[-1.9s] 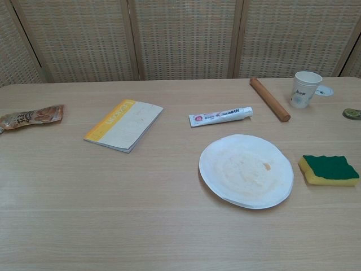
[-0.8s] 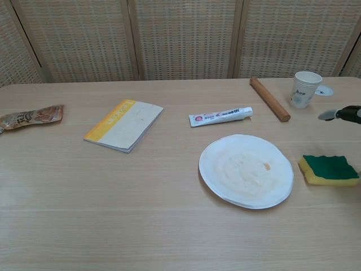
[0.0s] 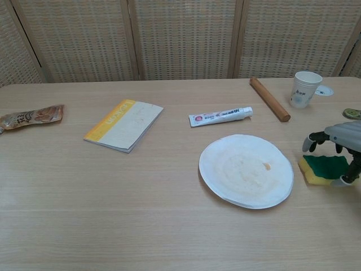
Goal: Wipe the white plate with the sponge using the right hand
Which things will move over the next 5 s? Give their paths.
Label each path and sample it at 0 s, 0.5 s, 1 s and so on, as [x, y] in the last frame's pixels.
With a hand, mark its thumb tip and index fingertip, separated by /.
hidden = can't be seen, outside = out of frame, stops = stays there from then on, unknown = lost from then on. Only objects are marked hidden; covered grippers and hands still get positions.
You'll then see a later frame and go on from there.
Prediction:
green and yellow sponge: [329, 171] [329, 169] [323, 152] [299, 128] [274, 140] hidden [276, 154] [274, 158] [269, 154] [264, 149] [261, 150]
right robot hand: [332, 183]/[304, 150] [336, 181]/[317, 155] [328, 162]/[312, 140] [309, 133]/[282, 118] [283, 145]/[257, 129] [282, 150]/[257, 139] [280, 160]/[255, 151] [277, 168]/[253, 160] [272, 164]/[249, 156] [267, 159]/[244, 151] [264, 161]/[241, 153]

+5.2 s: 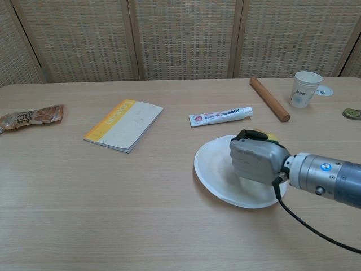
green and yellow sponge: [260, 151] [255, 157] [258, 156] hidden [264, 154] [262, 157] [262, 158] hidden [286, 123] [301, 140] [296, 145]
right robot hand: [263, 163]/[241, 155] [258, 168]/[237, 161] [260, 167]/[238, 159] [266, 152]/[243, 143] [267, 160]/[245, 151] [265, 168]/[243, 160] [264, 160]/[241, 151] [271, 135]/[246, 122] [295, 128]/[273, 113] [307, 148]/[289, 124] [307, 151]/[280, 109]

